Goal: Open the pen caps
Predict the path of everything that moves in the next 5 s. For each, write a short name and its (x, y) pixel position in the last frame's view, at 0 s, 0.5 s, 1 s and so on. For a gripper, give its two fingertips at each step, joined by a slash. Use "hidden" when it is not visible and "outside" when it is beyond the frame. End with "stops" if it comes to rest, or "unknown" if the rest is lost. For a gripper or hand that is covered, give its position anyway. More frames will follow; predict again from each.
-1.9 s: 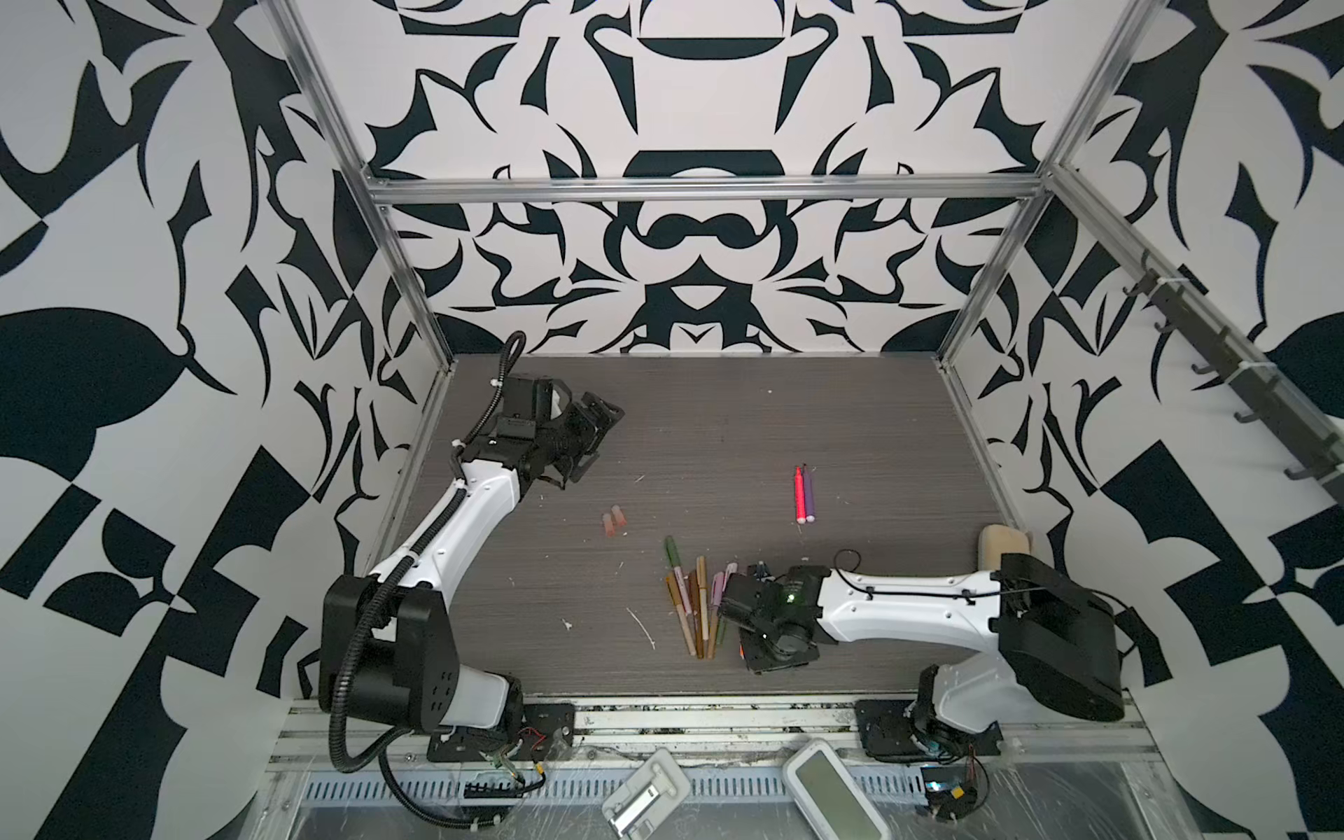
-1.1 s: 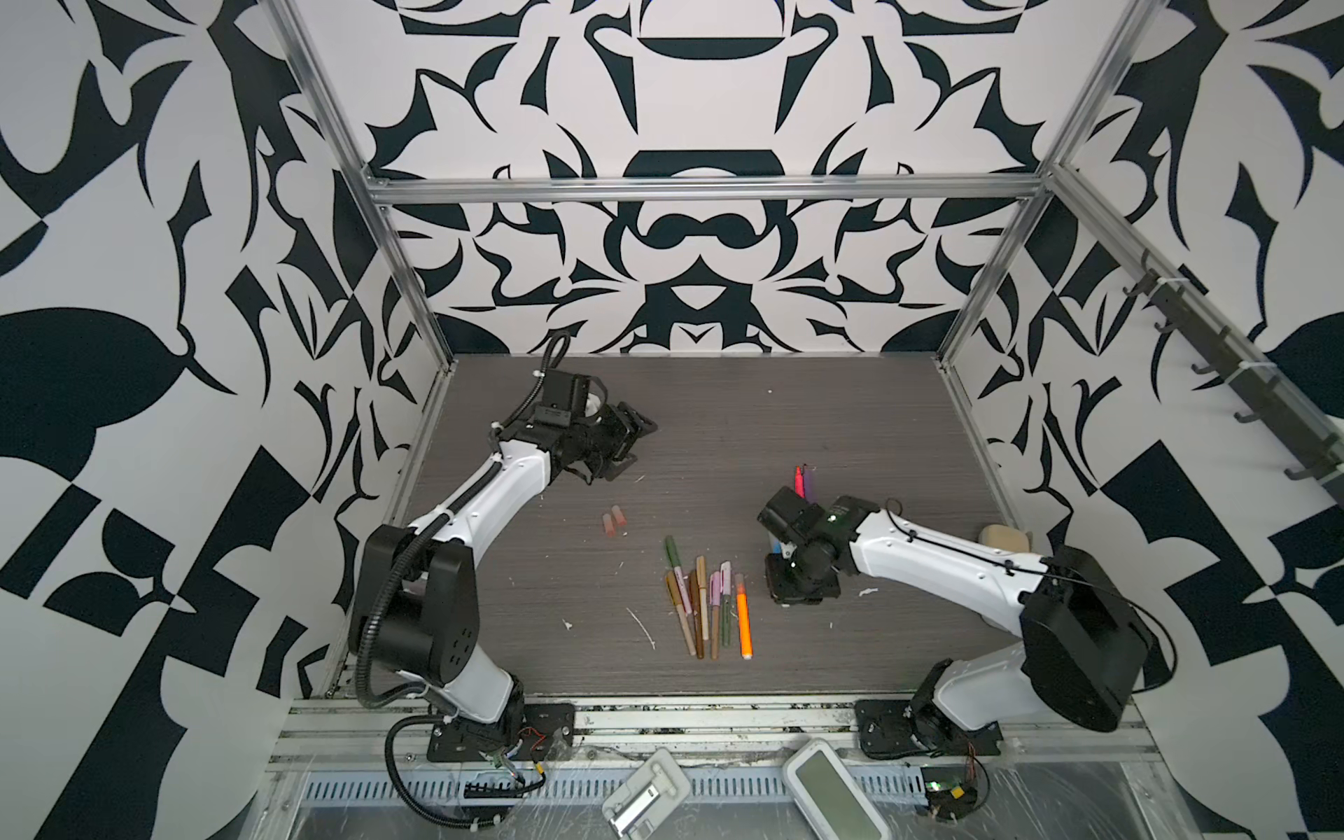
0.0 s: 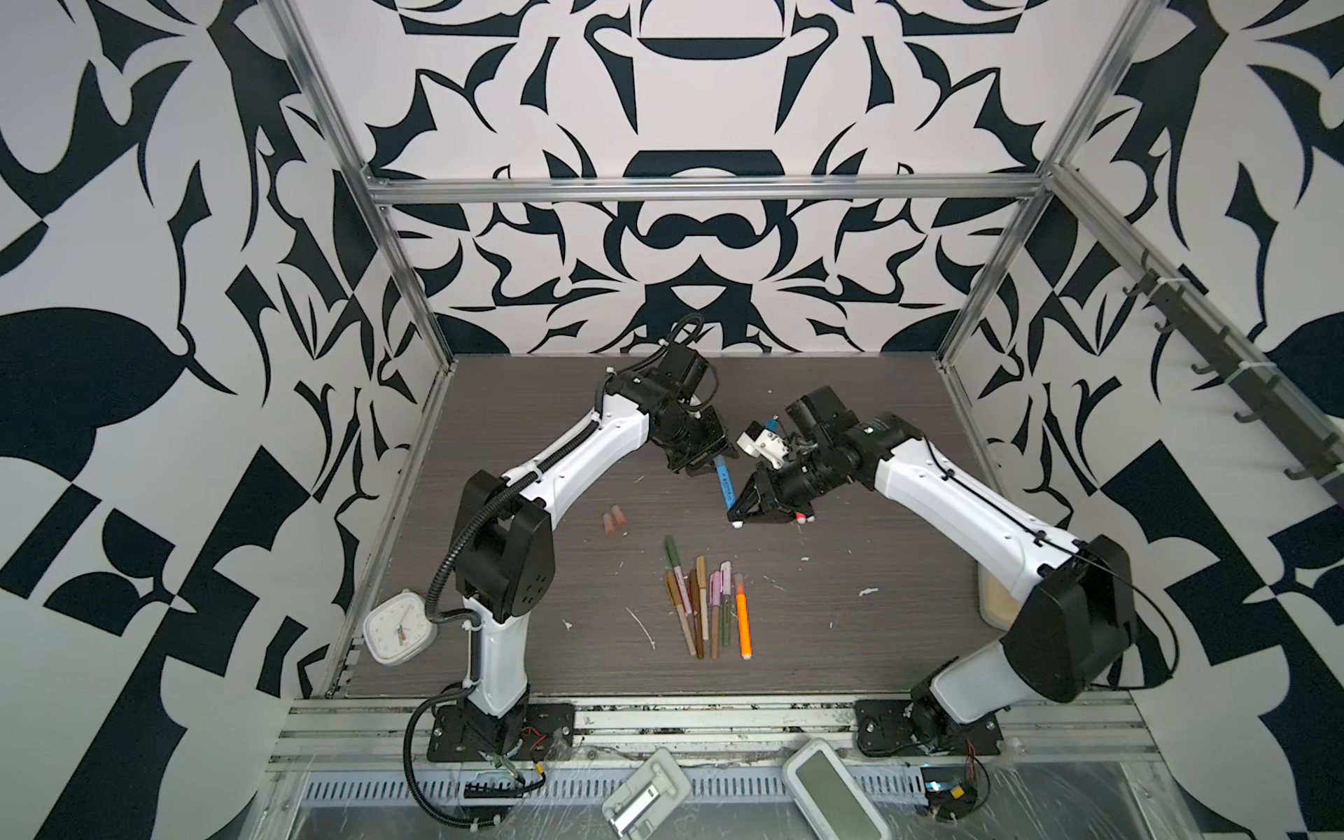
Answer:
blue highlighter pen: (727, 489) (727, 498) (729, 499) (732, 498) (733, 497) (734, 497) (734, 494) (732, 488) (748, 501) (764, 515) (779, 527)
translucent blue pen cap: (716, 451) (710, 462) (713, 463) (718, 460) (721, 462) (723, 462) (720, 455) (707, 443) (668, 470) (629, 497) (593, 523)
robot's left gripper: (721, 468)/(738, 456) (722, 469)/(728, 466) (716, 472)/(728, 464) (721, 469)/(729, 464) (726, 470)/(734, 466) (727, 470)/(735, 465) (729, 469)/(736, 465) (702, 427)/(709, 423) (624, 446)/(630, 442) (589, 519)/(597, 516) (596, 528)/(603, 525)
robot's right gripper: (729, 518)/(734, 519) (733, 526)/(738, 527) (737, 526)/(742, 527) (740, 528)/(745, 530) (737, 524)/(742, 525) (737, 521)/(742, 522) (727, 506)/(736, 510) (727, 509)/(731, 510) (761, 553)/(766, 555) (766, 533)/(772, 535) (768, 535)/(773, 537)

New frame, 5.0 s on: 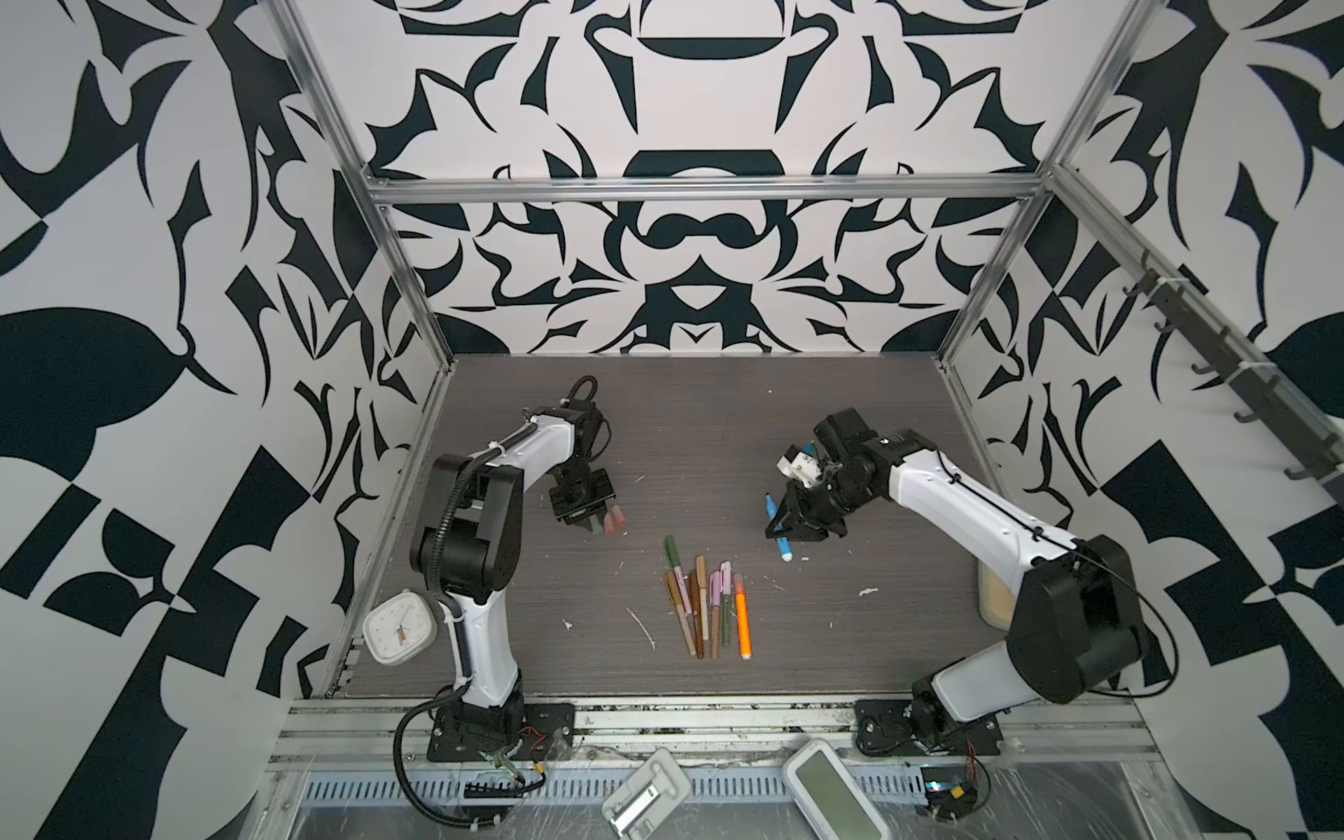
blue highlighter pen: (779, 527) (779, 527) (779, 527) (780, 527) (782, 525) (785, 520) (785, 519) (785, 519) (804, 505) (823, 492) (834, 487)
translucent blue pen cap: (592, 523) (605, 531) (607, 538) (607, 538) (607, 538) (607, 538) (611, 536) (619, 532) stops
robot's left gripper: (595, 528)/(602, 525) (605, 533)/(613, 531) (600, 535)/(617, 528) (611, 522)/(620, 517) (604, 540)/(604, 540) (600, 552)/(600, 552) (604, 543)/(604, 543) (610, 539)/(613, 538) (616, 535)/(622, 531) (607, 548)/(621, 540) (589, 538)/(624, 517)
robot's right gripper: (768, 534)/(773, 536) (768, 535)/(774, 537) (769, 534)/(774, 536) (770, 534)/(776, 536) (774, 531)/(779, 533) (774, 525)/(779, 527) (776, 525)/(781, 527) (776, 525)/(782, 527) (786, 518)/(791, 520) (829, 496)/(835, 499) (827, 496)/(833, 498)

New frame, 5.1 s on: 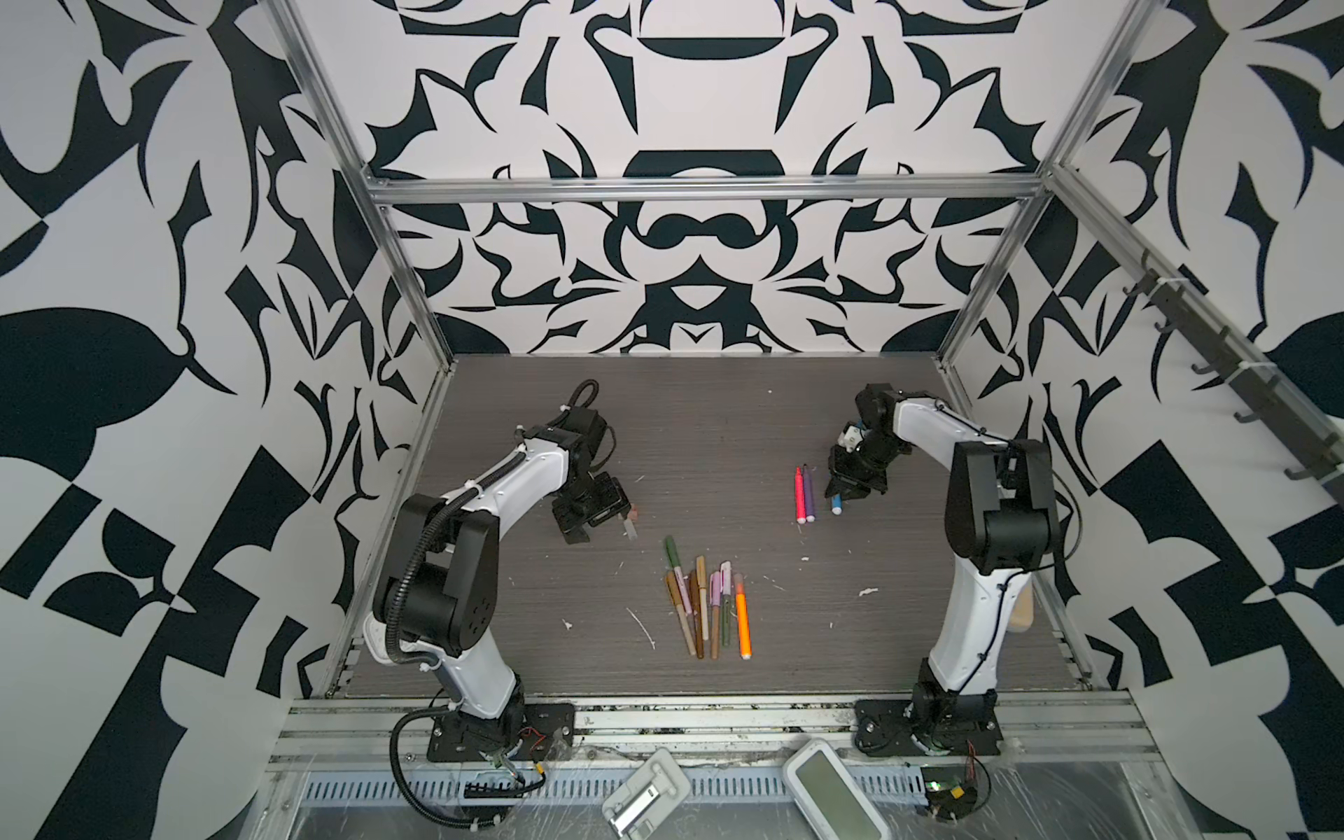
orange highlighter pen: (743, 617) (743, 617) (743, 617) (743, 617) hidden hidden hidden hidden (714, 531) (720, 515) (718, 516)
translucent orange pen cap: (739, 584) (739, 584) (739, 584) (739, 584) hidden hidden hidden hidden (703, 502) (711, 487) (708, 489)
robot's left gripper: (590, 537)/(624, 517) (591, 537)/(624, 516) (586, 530)/(631, 500) (597, 538)/(639, 504) (611, 555)/(646, 521) (613, 562)/(648, 529) (617, 564)/(650, 533) (633, 556)/(664, 522) (678, 501)/(707, 475) (684, 501)/(711, 479) (700, 497)/(720, 481)
robot's right gripper: (826, 496)/(833, 498) (810, 485)/(824, 492) (794, 506)/(809, 510) (740, 622)/(758, 620) (732, 656)/(752, 655) (738, 653)/(756, 653) (745, 646)/(750, 646) (737, 566)/(743, 566) (718, 560)/(723, 561) (723, 543)/(728, 545) (721, 540)/(726, 542)

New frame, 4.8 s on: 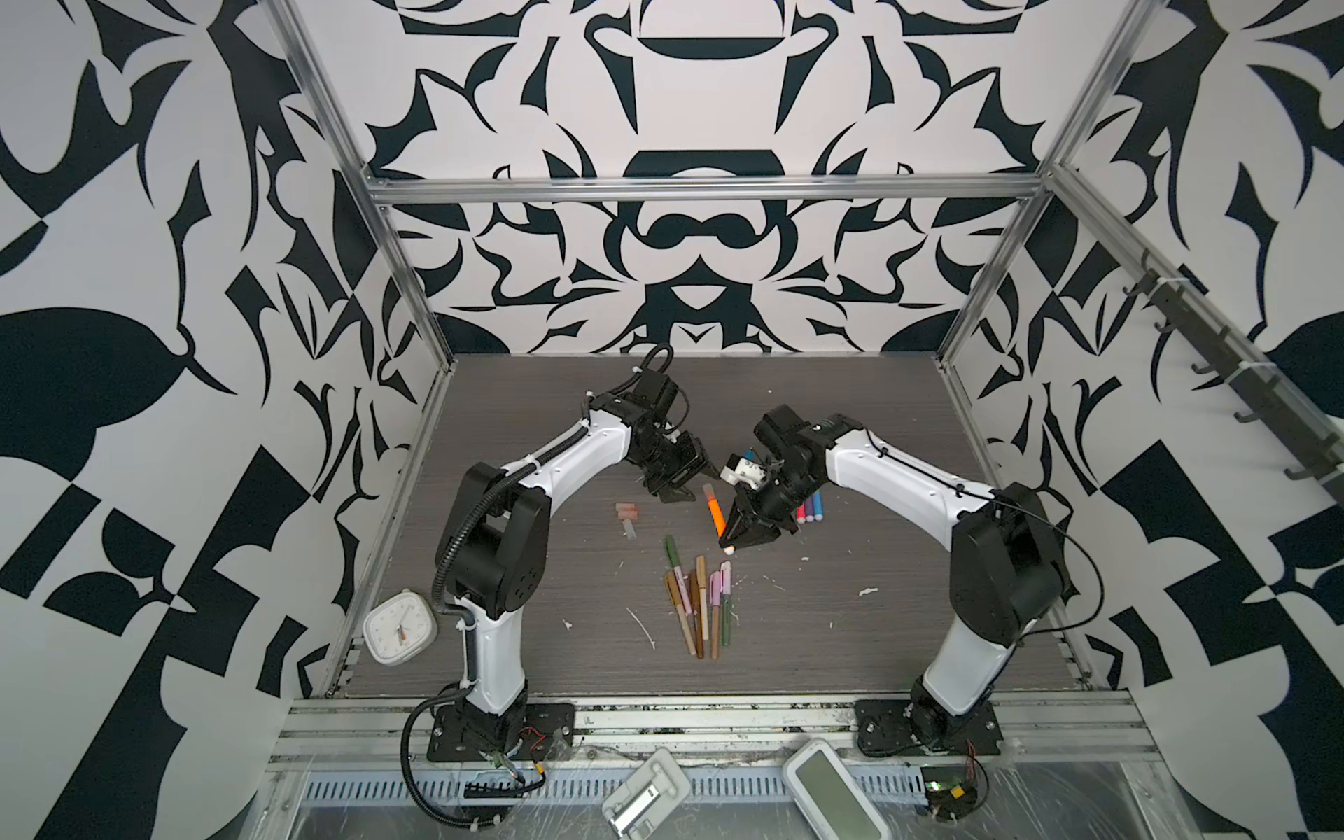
orange highlighter pen: (718, 519) (718, 510) (722, 504) (725, 509) (728, 509) (744, 512) (778, 525) (812, 539) (819, 542) stops
translucent orange pen cap: (708, 491) (708, 483) (710, 479) (713, 482) (716, 481) (700, 483) (654, 492) (608, 502) (604, 510) stops
robot's left gripper: (696, 497)/(720, 478) (709, 492)/(716, 486) (713, 485)/(718, 481) (714, 486)/(719, 482) (717, 483)/(722, 479) (717, 465)/(722, 461) (643, 452)/(648, 449) (597, 497)/(603, 495) (602, 515)/(608, 513) stops
robot's right gripper: (722, 545)/(727, 546) (723, 536)/(728, 537) (727, 528)/(734, 530) (720, 509)/(727, 513) (720, 515)/(728, 518) (730, 506)/(734, 507) (778, 569)/(784, 569) (810, 543)/(817, 543) stops

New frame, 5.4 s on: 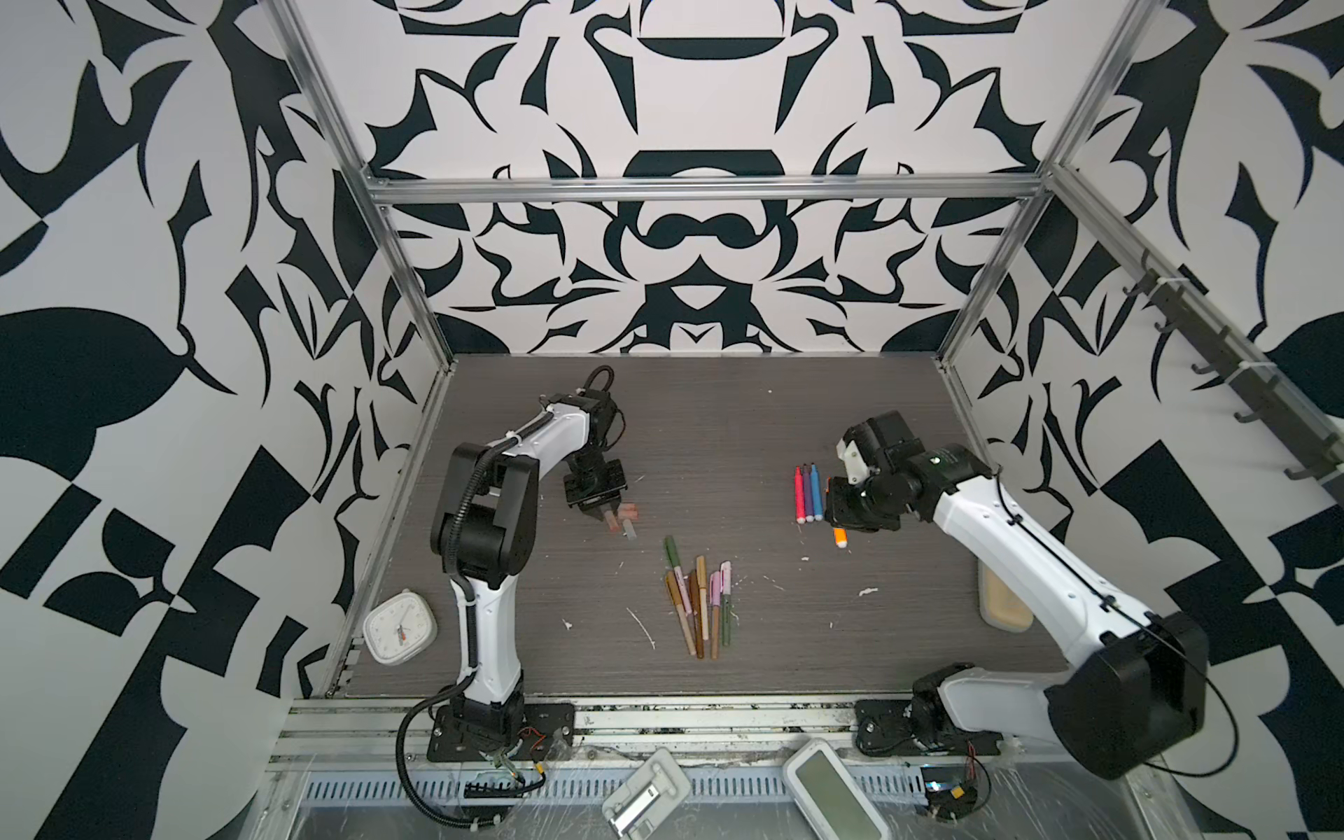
orange highlighter pen: (836, 517) (857, 491) (834, 483) (832, 481) (838, 491) (869, 495) (901, 499) (909, 499) (881, 493) (853, 487) (832, 483)
robot's left gripper: (603, 518)/(615, 514) (607, 487)/(619, 482) stops
robot's right gripper: (828, 516)/(834, 517) (852, 495)/(859, 496) (826, 487)/(831, 488) (822, 486)/(828, 487) (816, 482)/(830, 487) (841, 475)/(866, 484) (909, 496)/(934, 508) (911, 506)/(931, 516) (916, 509)/(922, 512) (856, 498)/(863, 501) (821, 488)/(829, 491)

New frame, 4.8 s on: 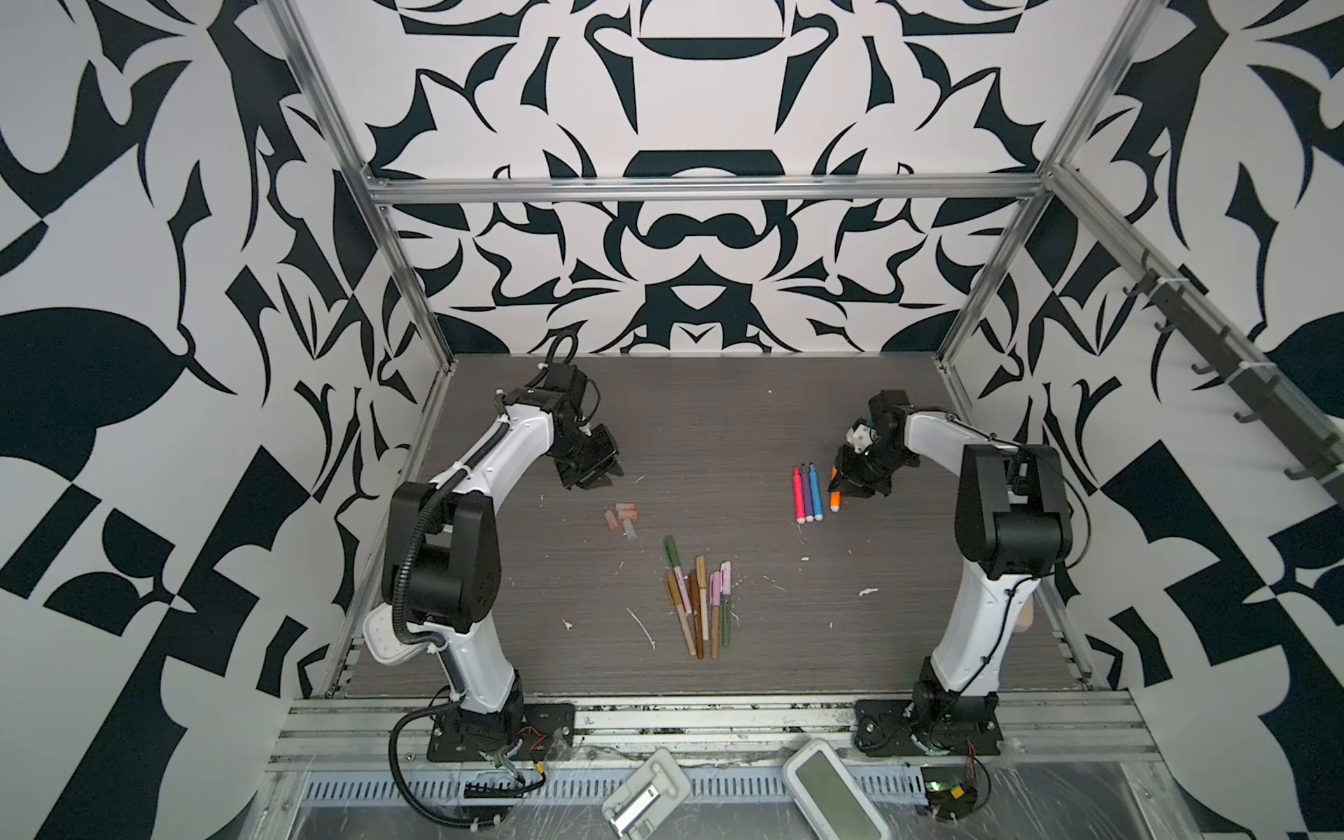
robot's right gripper: (828, 490)/(835, 493) (816, 488)/(824, 491) (816, 490)/(825, 493) (819, 497)/(825, 499) (817, 498)/(827, 502) (811, 494)/(823, 500) (806, 487)/(823, 496) (803, 482)/(819, 491) (806, 481)/(825, 490) (819, 482)/(843, 489) (740, 622)/(763, 613)

